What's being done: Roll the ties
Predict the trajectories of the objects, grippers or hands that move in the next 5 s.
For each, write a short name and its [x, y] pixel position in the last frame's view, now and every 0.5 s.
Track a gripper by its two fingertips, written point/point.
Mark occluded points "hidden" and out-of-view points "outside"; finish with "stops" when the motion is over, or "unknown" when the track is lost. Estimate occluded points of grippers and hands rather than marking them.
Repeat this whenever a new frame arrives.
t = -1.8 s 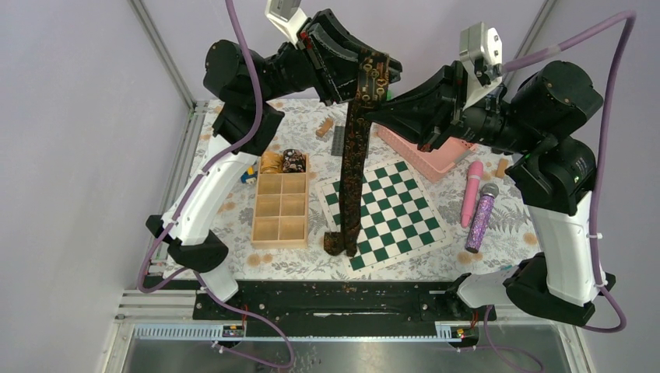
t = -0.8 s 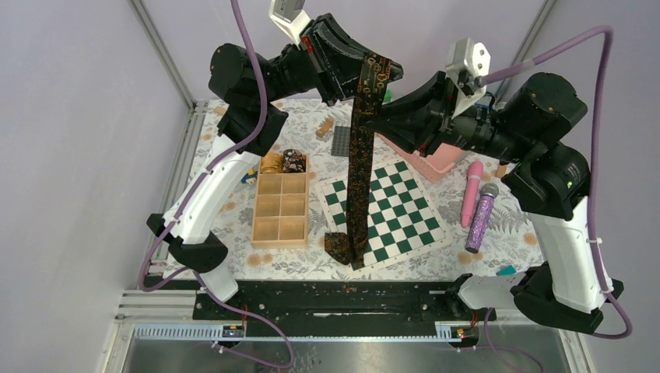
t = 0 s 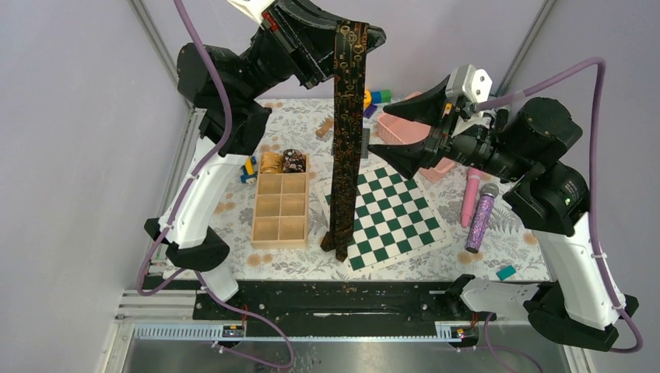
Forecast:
long dark patterned tie: [348, 142] [355, 149] [360, 154] [365, 159] [365, 160] [365, 161] [366, 163] [367, 165] [366, 166] [367, 168] [370, 173]
robot's left gripper: [381, 29]/[381, 30] [396, 39]/[396, 40] [403, 49]/[402, 49] [408, 56]/[408, 57] [408, 57]/[408, 57] [408, 57]/[408, 58] [410, 60]/[409, 60] [410, 59]/[409, 63] [412, 60]/[408, 67] [411, 62]/[408, 68] [414, 66]/[410, 74]
robot's right gripper: [368, 143]/[383, 107] [386, 124]/[401, 83] [369, 114]/[379, 83] [370, 114]/[376, 90] [385, 126]/[395, 92] [376, 123]/[386, 91] [370, 111]/[372, 104] [379, 97]/[379, 97] [375, 92]/[375, 92] stops

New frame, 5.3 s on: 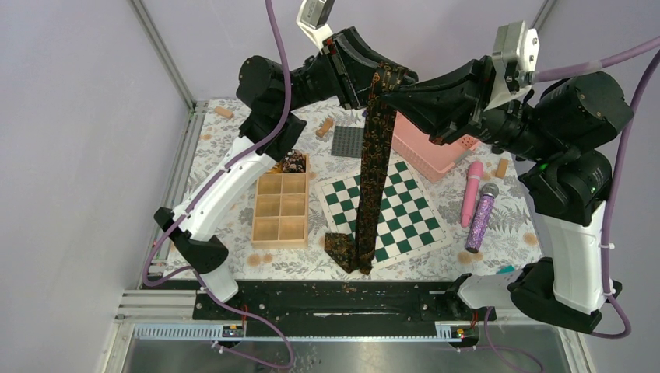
long dark patterned tie: [372, 176] [371, 176] [358, 156] [350, 146] [348, 142] [345, 138] [343, 136] [341, 134] [340, 133] [339, 138] [338, 158]
robot's left gripper: [417, 73]/[414, 78] [414, 72]/[414, 72] [391, 42]/[391, 43] [376, 30]/[376, 31] [370, 25]/[370, 25] [366, 22]/[366, 22] [364, 20]/[364, 20] [362, 18]/[362, 18] [360, 16]/[360, 16] [356, 12]/[356, 13] [345, 17]/[345, 18]
robot's right gripper: [381, 90]/[381, 90] [377, 108]/[382, 93] [378, 153]/[396, 118] [351, 176]/[363, 145] [344, 197]/[348, 176] [341, 213]/[343, 201] [339, 229]/[341, 214] [338, 235]/[340, 220] [340, 241]/[342, 229] [342, 236]/[342, 236] [381, 214]/[381, 214]

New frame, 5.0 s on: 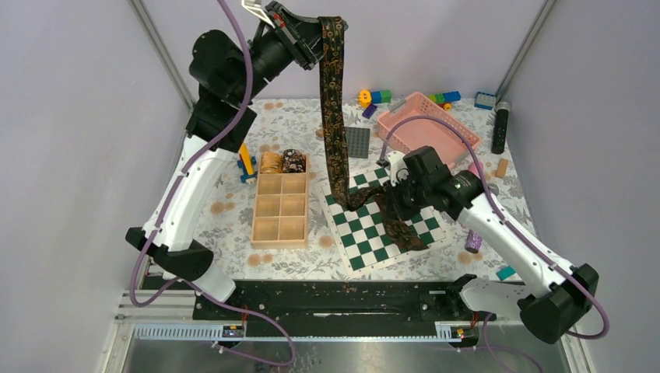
long dark patterned tie: [338, 160] [364, 178] [383, 194] [394, 206] [398, 213] [400, 211] [413, 221] [418, 224] stops
rolled gold tie: [271, 162] hidden [271, 162] [271, 162] [271, 162] [271, 162] [271, 162] [271, 162] [271, 162] [271, 162] [257, 156]
rolled dark floral tie: [294, 161] [294, 161] hidden hidden hidden hidden [294, 161] [294, 161] [294, 161] [294, 161] [279, 152]
yellow and blue block toy: [246, 163] [246, 163] [246, 163] [246, 163] [246, 163] [246, 163] [246, 163] [246, 163] [246, 163] [246, 163] [223, 161]
robot's left gripper: [343, 20]/[344, 20] [320, 80]/[321, 80] [323, 105]/[323, 105] [328, 128]/[328, 127] [328, 140]/[331, 138] [319, 154]/[328, 146] [303, 137]/[319, 124] [261, 141]/[283, 128] [246, 194]/[266, 185] [249, 214]/[264, 207] [255, 208]/[257, 207]
robot's right gripper: [387, 216]/[387, 216] [428, 221]/[428, 221] [446, 237]/[446, 237] [464, 248]/[464, 248] [467, 252]/[467, 252] [467, 251]/[467, 251] [452, 249]/[478, 236] [390, 182]/[416, 183] [319, 185]/[338, 187] [318, 191]/[336, 191] [342, 194]/[360, 192]

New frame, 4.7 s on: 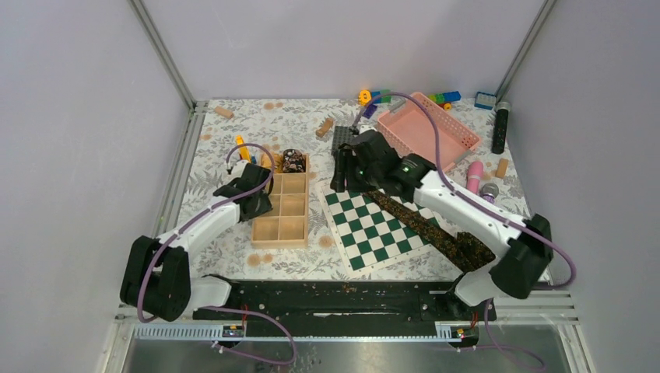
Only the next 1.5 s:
wooden compartment box: [280, 201] [272, 185] [260, 168] [249, 152]
rolled gold tie: [271, 162] [245, 151] [235, 135] [227, 121]
rolled dark floral tie: [294, 161] [265, 143] [257, 130] [249, 116]
yellow and blue block toy: [246, 163] [201, 159] [184, 156] [168, 152]
robot's left gripper: [251, 213]/[263, 208] [250, 198]/[251, 197] [240, 171]/[241, 170] [226, 165]/[227, 165]
robot's right gripper: [332, 185]/[350, 184] [347, 200]/[365, 197] [351, 202]/[370, 199] [350, 206]/[371, 201]

